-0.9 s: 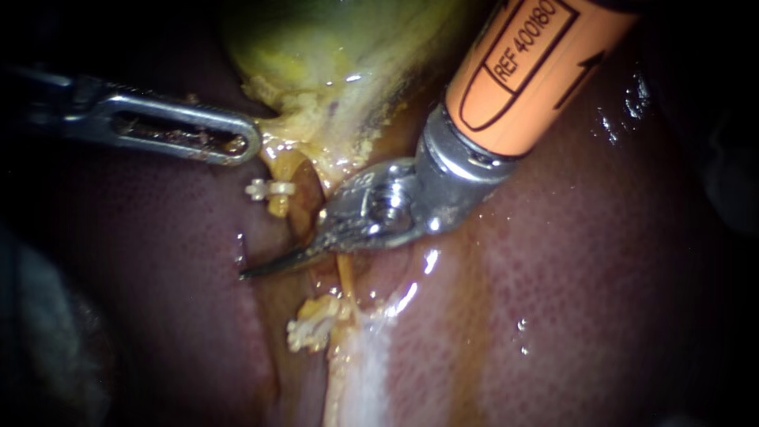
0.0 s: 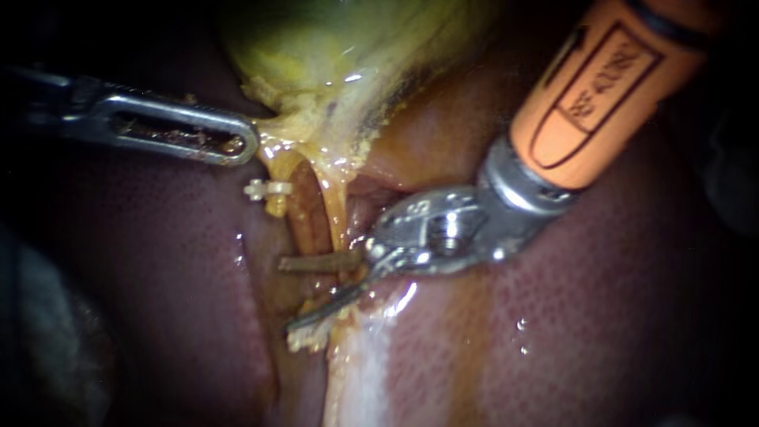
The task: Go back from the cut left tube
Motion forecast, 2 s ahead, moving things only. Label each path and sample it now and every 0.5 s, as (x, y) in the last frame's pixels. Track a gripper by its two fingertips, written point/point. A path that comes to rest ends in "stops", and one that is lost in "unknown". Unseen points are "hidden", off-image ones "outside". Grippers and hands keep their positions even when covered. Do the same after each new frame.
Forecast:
green-yellow gallbladder: (346, 64) (346, 64) (349, 66) (356, 74) (362, 81)
left gripper: (256, 145)/(255, 136) (255, 142)/(254, 135) (259, 146)/(257, 138) (285, 166)/(284, 157) (306, 181)/(306, 172)
right gripper: (280, 263)/(288, 327) (420, 223)/(428, 300) (483, 190)/(487, 267) stops

